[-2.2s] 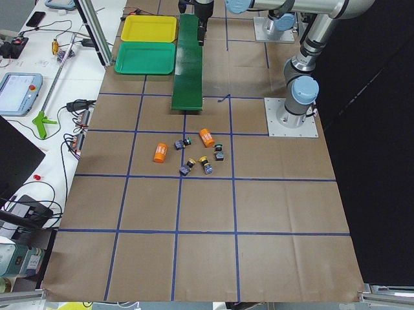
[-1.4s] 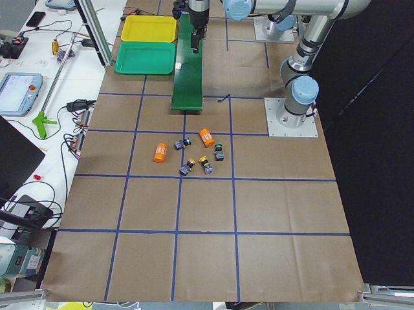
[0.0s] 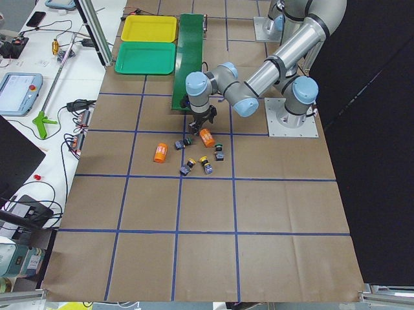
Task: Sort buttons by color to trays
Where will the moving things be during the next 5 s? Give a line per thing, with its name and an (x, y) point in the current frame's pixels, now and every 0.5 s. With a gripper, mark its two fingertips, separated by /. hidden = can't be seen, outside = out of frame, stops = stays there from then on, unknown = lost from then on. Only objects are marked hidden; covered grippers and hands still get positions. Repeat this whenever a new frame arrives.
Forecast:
orange cylinder: (206, 138) (206, 138) (206, 138) (200, 124) (190, 102) (188, 92) (190, 89) (190, 81) (191, 74) (191, 68) (191, 62)
robot's left gripper: (198, 134)/(210, 123) (201, 142)/(215, 132) (203, 142)/(211, 136) (192, 130)/(201, 126) (182, 101)/(191, 99) (185, 94)/(194, 92) (184, 94)/(196, 92) (183, 106)/(201, 100) (197, 131)/(215, 126) (205, 148)/(223, 144) (209, 154)/(226, 150)
robot's right gripper: outside outside outside outside outside outside outside outside (204, 2)/(188, 0) (204, 6)/(189, 4) (208, 10)/(193, 9)

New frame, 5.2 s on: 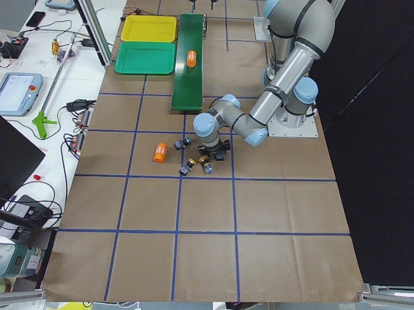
orange cylinder: (191, 59) (192, 53) (192, 47) (192, 41) (192, 36) (193, 31) (193, 27) (193, 22) (193, 18) hidden hidden
green push button: (219, 152) (208, 136) (197, 121) (187, 106) (187, 97) (187, 89) (188, 82) (188, 76) (189, 70) (189, 64) (189, 58)
robot's left gripper: (210, 155)/(226, 152) (212, 156)/(220, 155) (203, 144)/(211, 142) (185, 111)/(193, 110) (181, 92)/(188, 91) (182, 91)/(192, 90) (177, 101)/(193, 100) (178, 117)/(194, 122) (177, 134)/(190, 143) (179, 144)/(188, 151) (178, 140)/(185, 144)
robot's right gripper: (210, 11)/(194, 11) (212, 12)/(196, 12) (212, 12)/(196, 12) (212, 12)/(196, 11) (212, 12)/(196, 11) (212, 12)/(196, 11) (212, 12)/(196, 11) (212, 12)/(196, 11) (212, 13)/(196, 12) (213, 16)/(197, 16) (207, 24)/(192, 23)

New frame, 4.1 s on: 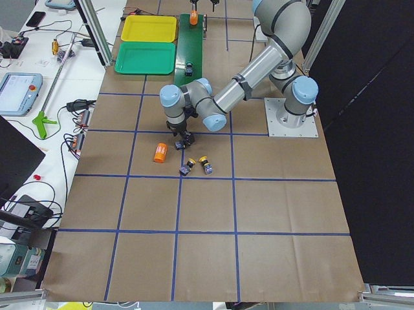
orange cylinder: (193, 17) hidden hidden hidden hidden (201, 10) stops
green push button: (189, 69) (189, 63) (190, 58) hidden hidden hidden hidden (186, 19) (180, 26) (170, 39) (161, 51)
green push button: (182, 143) (182, 140) (181, 137) (183, 123) (184, 109) (186, 95) (187, 87) (188, 80) (188, 73) (189, 68) (189, 62)
robot's left gripper: (177, 136)/(190, 145) (179, 144)/(188, 151) (178, 139)/(185, 142) (176, 121)/(183, 122) (179, 103)/(186, 103) (182, 98)/(190, 97) (176, 104)/(193, 103) (181, 129)/(199, 128) (191, 157)/(210, 152) (199, 167)/(216, 161) (203, 168)/(214, 164)
robot's right gripper: (212, 13)/(196, 13) (213, 16)/(197, 16) (207, 26)/(191, 25) (203, 37)/(188, 36) (199, 45)/(185, 45) (197, 42)/(183, 42) (195, 38)/(185, 38) (190, 30)/(184, 29) (183, 20)/(176, 20) (168, 39)/(162, 38) (166, 54)/(156, 53)

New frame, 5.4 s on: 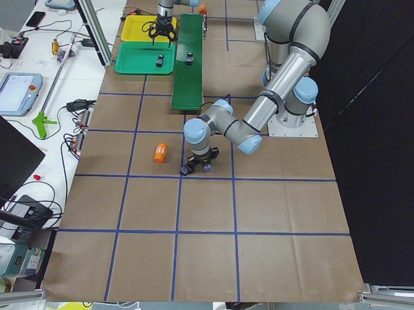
green push button: (189, 59) hidden hidden hidden hidden (189, 27) (184, 23) (169, 32) (154, 40) (145, 59) (144, 61)
yellow push button: (206, 163) (198, 136) (191, 109) (186, 89) hidden hidden (188, 69) (189, 63) (189, 57) (189, 51) (189, 46)
yellow push button: (187, 167) (187, 167) (187, 167) (187, 167) (187, 167) (187, 167) (187, 167) (186, 167) (186, 167) (186, 167) (182, 146)
robot's left gripper: (200, 158)/(207, 156) (183, 119)/(189, 118) (182, 91)/(188, 91) (185, 93)/(191, 92) (176, 102)/(193, 101) (175, 125)/(193, 128) (173, 152)/(190, 157) (174, 161)/(190, 166) (178, 166)/(194, 170) (182, 170)/(190, 172) (177, 157)/(185, 158)
robot's right gripper: (170, 44)/(155, 41) (185, 27)/(170, 27) (192, 33)/(177, 34) (195, 41)/(181, 41) (196, 38)/(182, 37) (192, 32)/(186, 32) (188, 22)/(182, 21) (172, 22)/(166, 21) (157, 42)/(151, 40) (159, 46)/(145, 43) (175, 27)/(160, 26)

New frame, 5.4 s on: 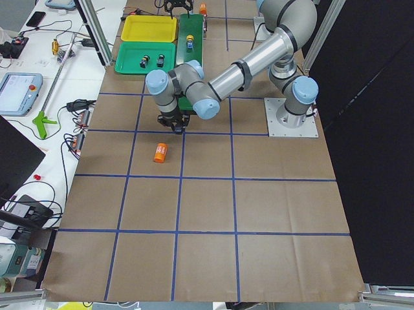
orange cylinder: (160, 152) (160, 152) (160, 152) (160, 152) (160, 152) (160, 152) (160, 152) (160, 152) (161, 146) (170, 118) (178, 93)
yellow push button: (190, 42) (190, 36) (190, 31) (189, 24) (186, 18) (175, 14) (168, 22) (164, 36) (164, 36) hidden hidden
yellow push button: (178, 126) (183, 107) (189, 89) hidden hidden (190, 69) (190, 65) (191, 59) (191, 54) hidden hidden
robot's left gripper: (175, 126)/(183, 125) (179, 97)/(186, 96) (184, 94)/(193, 92) (172, 103)/(190, 100) (160, 121)/(179, 118) (152, 140)/(170, 141) (152, 148)/(169, 151) (156, 153)/(167, 155) (159, 147)/(168, 148) (167, 118)/(176, 118) (175, 95)/(184, 94)
robot's right gripper: (189, 20)/(174, 21) (195, 27)/(181, 28) (196, 32)/(183, 31) (193, 30)/(188, 30) (188, 21)/(183, 20) (171, 19)/(166, 18) (163, 27)/(154, 26) (171, 19)/(157, 17) (186, 20)/(171, 18) (192, 26)/(177, 24) (197, 37)/(183, 36)

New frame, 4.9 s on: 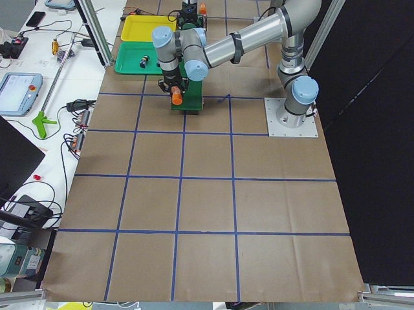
orange cylinder: (177, 96) (184, 84) (187, 81) (188, 76) (189, 70) (189, 64) (189, 57) (190, 51) (190, 45) (191, 39) (191, 35)
yellow push button: hidden hidden hidden hidden hidden (161, 10) (158, 18) (152, 30) (149, 36) stops
robot's left gripper: (173, 98)/(182, 97) (181, 87)/(190, 86) (182, 87)/(194, 86) (180, 81)/(195, 76) (188, 69)/(197, 58) (197, 57)/(200, 45) (199, 54)/(202, 41) stops
robot's right gripper: (197, 36)/(182, 34) (198, 38)/(184, 36) (199, 35)/(186, 33) (195, 30)/(188, 30) (185, 16)/(179, 15) (166, 16)/(159, 14) (152, 27)/(146, 25) (157, 22)/(144, 18) (172, 10)/(160, 5) outside outside

